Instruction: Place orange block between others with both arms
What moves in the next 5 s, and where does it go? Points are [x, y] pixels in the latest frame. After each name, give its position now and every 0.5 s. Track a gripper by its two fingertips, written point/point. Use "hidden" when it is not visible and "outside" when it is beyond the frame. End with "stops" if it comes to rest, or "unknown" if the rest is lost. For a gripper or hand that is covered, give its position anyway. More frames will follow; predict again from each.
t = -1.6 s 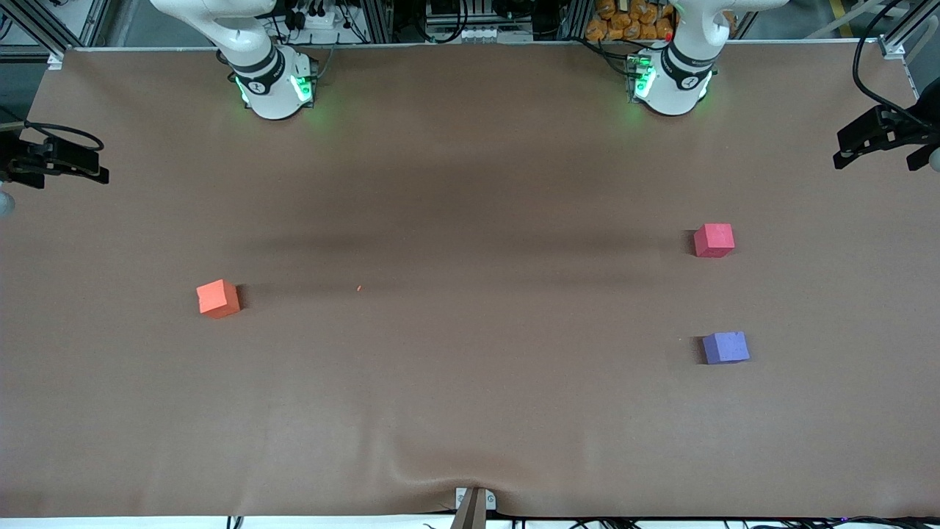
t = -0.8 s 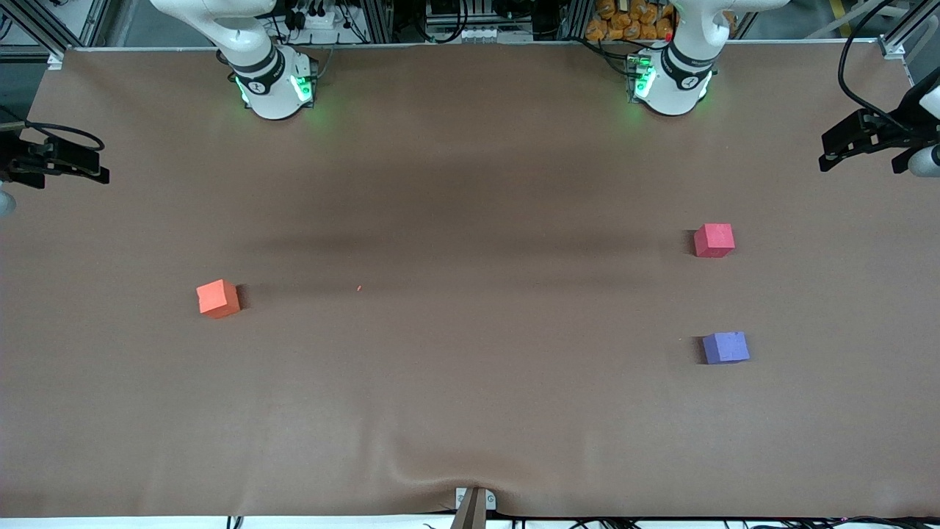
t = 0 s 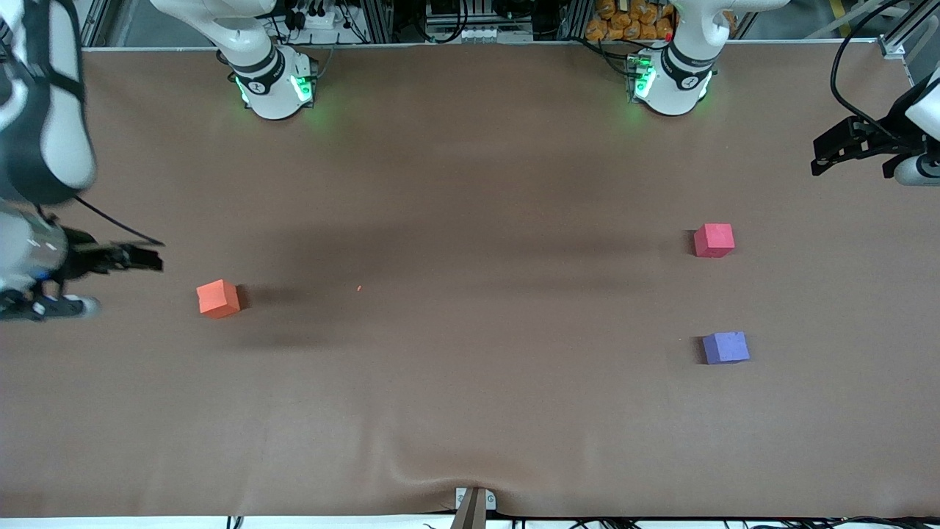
orange block: [219, 298] [219, 298] [219, 298] [219, 298] [219, 301] [219, 315] [282, 321] [377, 296] [456, 273] [483, 263] [488, 262]
robot's right gripper: [109, 269]/[159, 266] [151, 291]/[192, 284] [180, 298]/[218, 288] [191, 304]/[228, 293] [198, 301]/[231, 291] [205, 314]/[225, 307] [262, 323]/[284, 318] [365, 291]/[386, 287] [446, 266]/[467, 266] [473, 255]/[493, 255] [478, 254]/[499, 254]

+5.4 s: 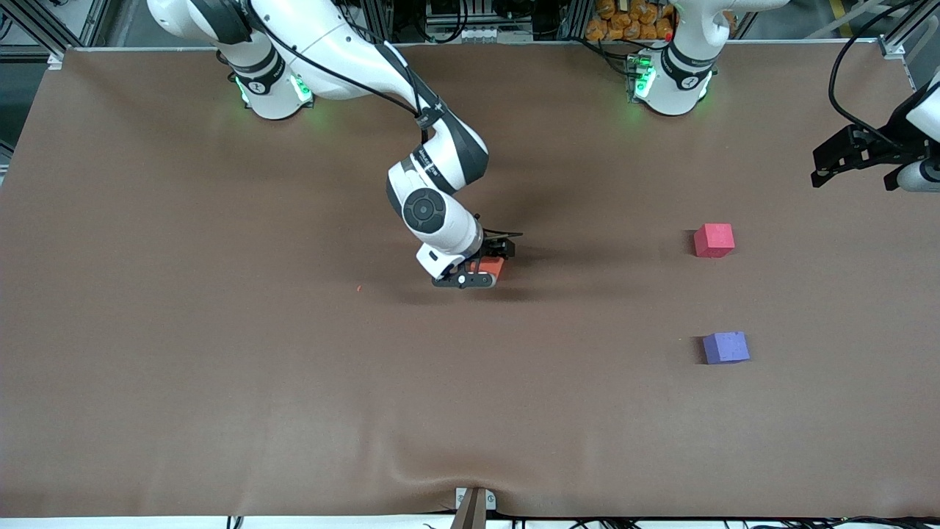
orange block: [488, 262] [488, 262] [488, 262] [488, 262] [488, 262] [488, 262] [488, 262] [488, 262] [488, 262] [497, 265] [557, 275]
robot's left gripper: [816, 182]/[883, 184] [816, 178]/[882, 179] [810, 175]/[876, 178] [732, 201]/[791, 204] [626, 226]/[678, 233] [528, 225]/[572, 239] [479, 234]/[518, 248] [464, 243]/[502, 254] [466, 252]/[503, 262] [474, 257]/[495, 263] [542, 275]/[568, 276]
robot's right gripper: [470, 256]/[505, 256] [462, 269]/[500, 269] [379, 255]/[425, 256] [233, 217]/[287, 217] [102, 198]/[161, 194] [36, 197]/[96, 190] [19, 204]/[82, 199] [27, 209]/[90, 204] [28, 190]/[90, 184] stops

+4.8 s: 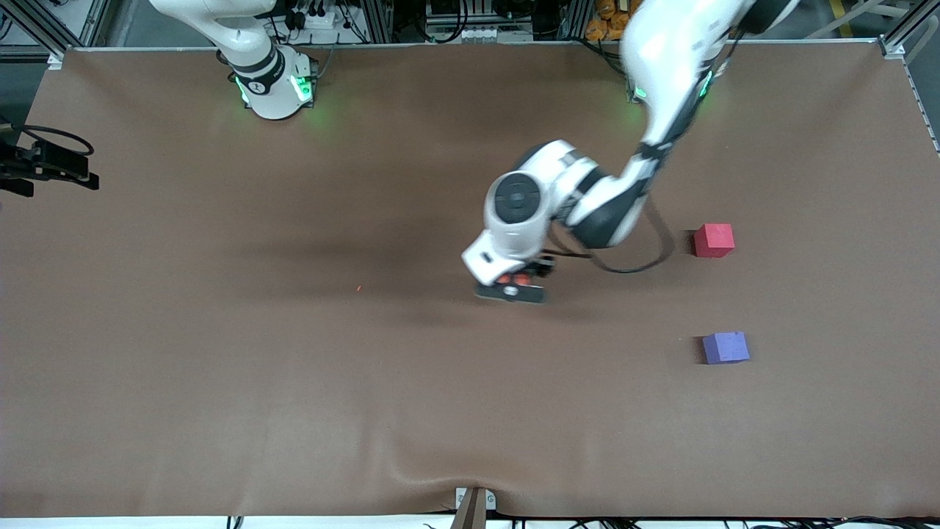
orange block: [517, 273] [646, 279] [762, 285] [739, 293] [725, 295] stops
robot's left gripper: [503, 272]/[527, 275] [645, 276]/[674, 273] [754, 282]/[781, 279] [729, 290]/[753, 288] [713, 290]/[736, 291] [709, 292]/[731, 293] [705, 293]/[734, 294] [744, 301]/[791, 302] [825, 259]/[891, 257] [844, 201]/[914, 199] [838, 169]/[907, 165]

